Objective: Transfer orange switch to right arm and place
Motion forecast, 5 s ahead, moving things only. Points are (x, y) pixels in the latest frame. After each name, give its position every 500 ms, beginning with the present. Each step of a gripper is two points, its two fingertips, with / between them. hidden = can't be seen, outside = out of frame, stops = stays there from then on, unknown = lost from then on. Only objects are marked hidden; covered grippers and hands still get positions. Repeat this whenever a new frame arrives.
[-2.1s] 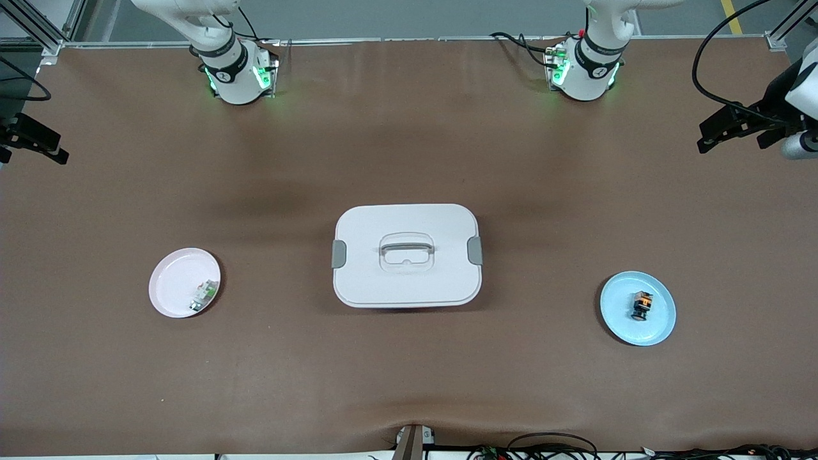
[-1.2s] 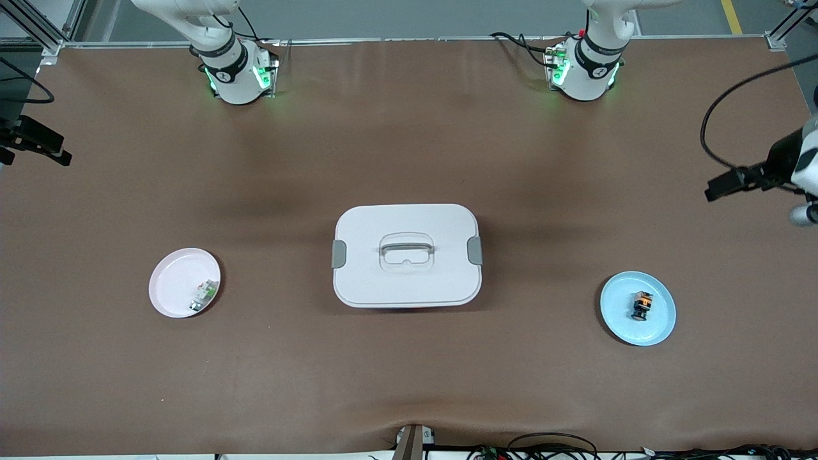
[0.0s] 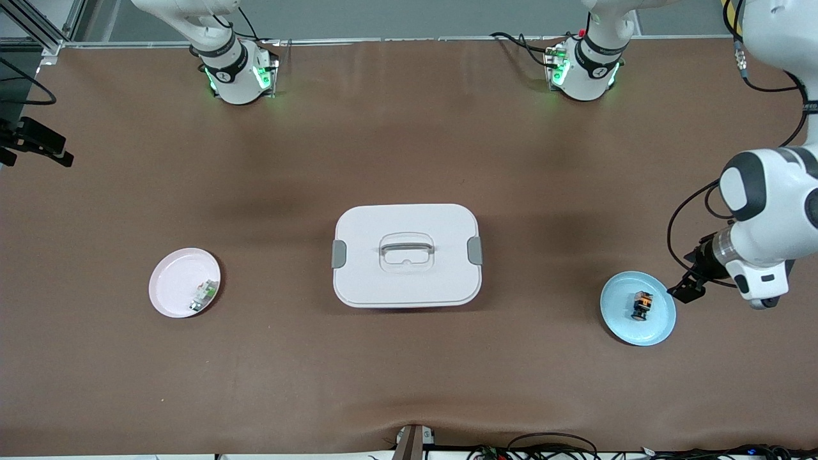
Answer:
orange and black switch: (642, 305) (642, 305) (642, 305) (642, 305) (642, 305) (642, 305) (642, 305) (635, 307) (621, 301) (585, 280) (532, 255)
robot's left gripper: (673, 292)/(688, 261) (666, 309)/(677, 277) (654, 319)/(660, 287) (652, 322)/(656, 290) (647, 323)/(652, 291) (644, 322)/(649, 290) (641, 318)/(645, 294) (638, 325)/(642, 301) (620, 321)/(626, 296) (583, 300)/(592, 274) (534, 275)/(547, 248)
robot's right gripper: (16, 161)/(69, 162) (18, 161)/(71, 162) (18, 161)/(71, 162) (20, 163)/(73, 164) (19, 164)/(73, 164) (18, 165)/(72, 166) (20, 166)/(73, 167) (22, 167)/(75, 168) (34, 165)/(86, 164) (91, 155)/(133, 153) (150, 151)/(185, 150)

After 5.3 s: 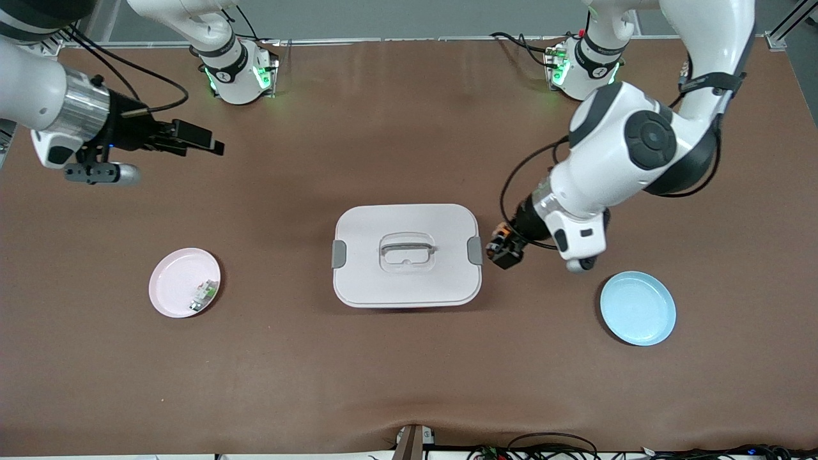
orange and black switch: (500, 240) (461, 219) (423, 199) (385, 178) (372, 178) (365, 178) (363, 175) (362, 175) (358, 174) (356, 172) (352, 170)
robot's left gripper: (491, 258)/(504, 231) (430, 230)/(440, 200) (396, 209)/(403, 179) (380, 200)/(384, 168) (371, 201)/(372, 168) (362, 201)/(362, 168) (361, 202)/(361, 170) (359, 202)/(360, 170) (356, 199)/(356, 167) (352, 196)/(353, 164) (349, 193)/(349, 161)
robot's right gripper: (188, 151)/(223, 150) (231, 156)/(259, 154) (275, 165)/(300, 159) (300, 176)/(324, 169) (312, 194)/(334, 187) (327, 191)/(348, 185) (339, 187)/(361, 181) (346, 185)/(369, 179) (350, 187)/(372, 182) (360, 187)/(370, 184) (356, 184)/(366, 181)

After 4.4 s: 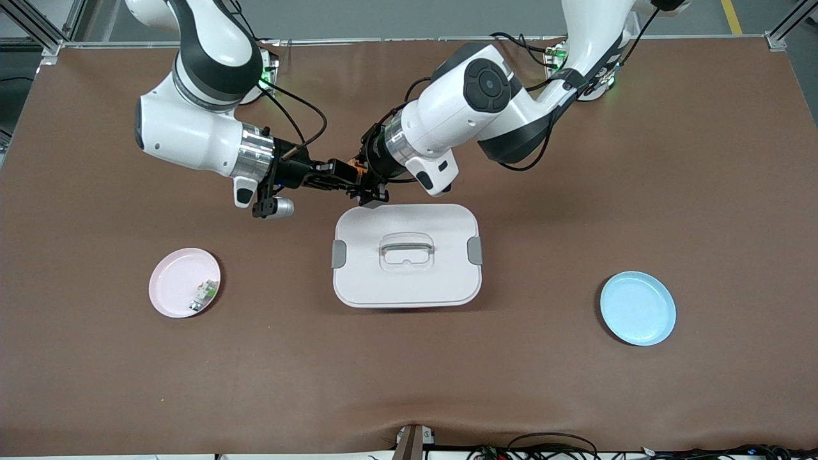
orange and black switch: (357, 172) (353, 171) (341, 174) (306, 184) (254, 201) (205, 223) (172, 253) (165, 274) (168, 285) (177, 282) (184, 280)
robot's left gripper: (354, 197)/(354, 165) (349, 194)/(350, 161) (357, 205)/(356, 161) (392, 223)/(390, 178) (465, 257)/(470, 213) (569, 272)/(590, 234) (659, 256)/(700, 236) (700, 220)/(759, 215) (707, 175)/(766, 169) (714, 155)/(773, 148) (715, 156)/(775, 149)
robot's right gripper: (360, 188)/(371, 185) (356, 184)/(367, 181) (345, 188)/(354, 186) (311, 194)/(322, 191) (256, 210)/(270, 204) (199, 231)/(215, 220) (165, 265)/(177, 251) (161, 288)/(169, 273) (168, 296)/(174, 281) (180, 290)/(185, 276) (186, 288)/(191, 274)

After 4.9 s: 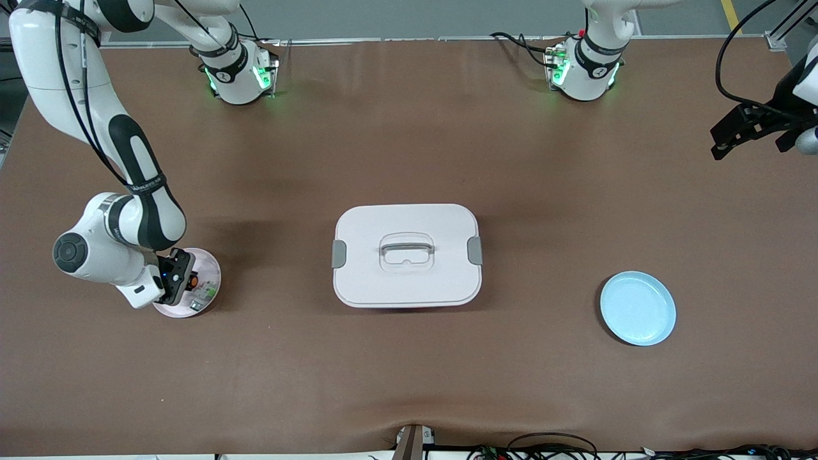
robot's left gripper: (717, 156)/(776, 148) (709, 155)/(767, 149) (705, 161)/(762, 155) (702, 161)/(760, 156) (704, 161)/(762, 155) (701, 155)/(759, 149) (700, 152)/(758, 145) (695, 148)/(752, 143) (696, 140)/(753, 135) stops
robot's right gripper: (186, 288)/(191, 274) (180, 297)/(190, 270) (169, 302)/(185, 270) (165, 284)/(188, 257) (160, 258)/(194, 250) (130, 254)/(166, 255) (89, 247)/(128, 249) (48, 214)/(93, 215) (21, 160)/(71, 161) (31, 142)/(81, 143) (20, 150)/(72, 151)

